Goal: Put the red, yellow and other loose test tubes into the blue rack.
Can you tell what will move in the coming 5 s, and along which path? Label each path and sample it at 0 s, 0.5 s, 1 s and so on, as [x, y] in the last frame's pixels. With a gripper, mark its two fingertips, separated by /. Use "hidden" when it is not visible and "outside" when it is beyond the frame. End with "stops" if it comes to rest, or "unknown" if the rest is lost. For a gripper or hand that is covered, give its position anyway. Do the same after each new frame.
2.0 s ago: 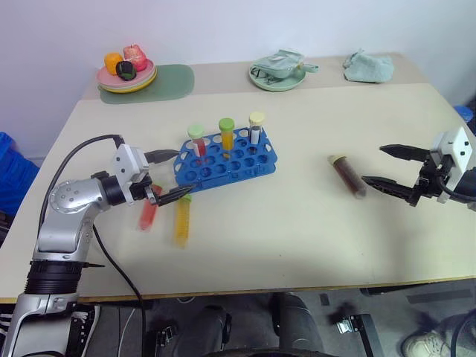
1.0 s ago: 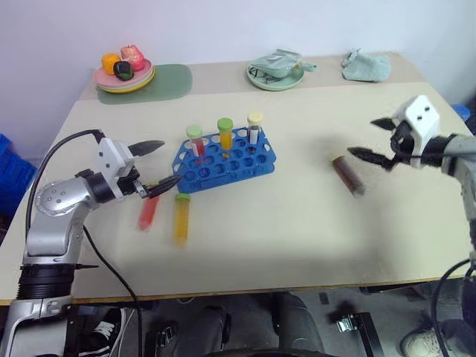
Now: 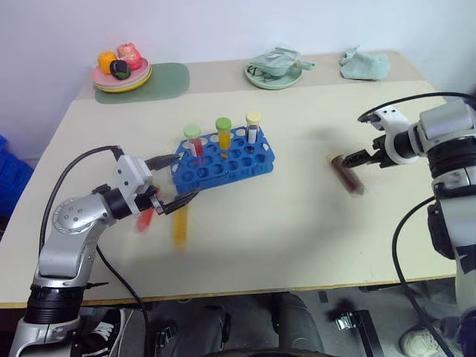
dark brown test tube with cream cap: [346, 174] [347, 173] [347, 171] [318, 148] [281, 118] [258, 132] [248, 136] [243, 139] [244, 143] [246, 150] [252, 151]
yellow test tube with green cap: [180, 222] [178, 223] [176, 224] [176, 224] [176, 224] [171, 226] [167, 228] [167, 228] [167, 228] [167, 228] [172, 226]
red test tube with pale green cap: [147, 208] [145, 209] [144, 210] [143, 210] [142, 210] [137, 213] [132, 216] [132, 216] [132, 216] [132, 216] [138, 213]
left gripper: [181, 155]/[200, 189] [179, 157]/[200, 190] [175, 161]/[197, 193] [172, 154]/[193, 186] [169, 146]/[189, 178] [168, 144]/[189, 177] [167, 146]/[189, 178] [169, 146]/[190, 178] [169, 146]/[190, 178] [169, 145]/[190, 178] [170, 164]/[188, 193]
right gripper: [353, 156]/[342, 164] [344, 157]/[336, 164] [341, 160]/[335, 167] [316, 138]/[306, 143] [286, 109]/[271, 113] [266, 119]/[248, 125] [253, 123]/[237, 129] [248, 127]/[232, 133] [249, 132]/[234, 138] [270, 122]/[246, 140] [296, 127]/[281, 156]

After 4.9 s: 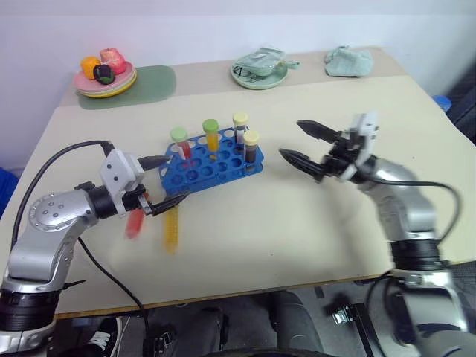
dark brown test tube with cream cap: [251, 151] [255, 152] [257, 152] stops
yellow test tube with green cap: [171, 226] [175, 225] [176, 224] [176, 224] [176, 223] [177, 223] [177, 222] [145, 202] [150, 148] [196, 141] [235, 138]
red test tube with pale green cap: [137, 213] [142, 211] [144, 210] stops
left gripper: [170, 158]/[190, 191] [168, 191]/[181, 202] [170, 208]/[179, 210] [172, 210]/[178, 212] [177, 209]/[181, 212] [180, 210]/[184, 212] [181, 210]/[184, 212] [148, 190]/[156, 191] [142, 133]/[160, 138] [192, 130]/[206, 139] [234, 128]/[246, 139]
right gripper: [297, 123]/[279, 150] [291, 146]/[288, 181] [286, 158]/[289, 196] [284, 160]/[286, 198] [283, 159]/[284, 196] [281, 158]/[281, 195] [281, 156]/[280, 193] [282, 155]/[280, 193] [292, 150]/[289, 184] [295, 145]/[290, 180] [300, 141]/[293, 176]

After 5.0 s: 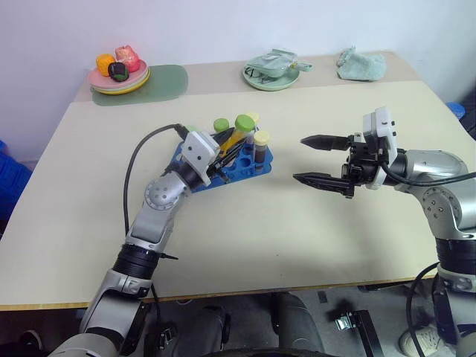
yellow test tube with green cap: [235, 138] [234, 140] [234, 142] [234, 145] [235, 146] [230, 156] [230, 159] [230, 160] [229, 160] [225, 161] [222, 161]
left gripper: [234, 128]/[246, 139] [232, 129]/[244, 138] [229, 131]/[243, 138] [230, 133]/[244, 140] [230, 135]/[245, 142] [223, 138]/[245, 155] [198, 137]/[226, 166] [166, 161]/[179, 166] [138, 190]/[145, 192] [142, 196]/[149, 201] [149, 197]/[155, 205]

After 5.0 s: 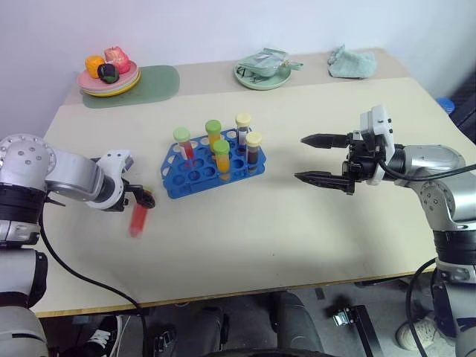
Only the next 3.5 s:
red test tube with pale green cap: [140, 212] [130, 208] [136, 149] [170, 138] [196, 153] [200, 158] [197, 167] [197, 167]
left gripper: [149, 197]/[155, 205] [132, 201]/[140, 204] [131, 143]/[149, 148] [163, 132]/[183, 138] [189, 147]/[206, 154] [193, 152]/[216, 164] [167, 151]/[195, 176] [138, 150]/[160, 181]
right gripper: [300, 141]/[295, 176] [301, 141]/[294, 176] [304, 139]/[297, 172] [306, 137]/[298, 171] [311, 135]/[302, 169] [312, 134]/[303, 168] [313, 134]/[304, 167] [335, 151]/[325, 182]

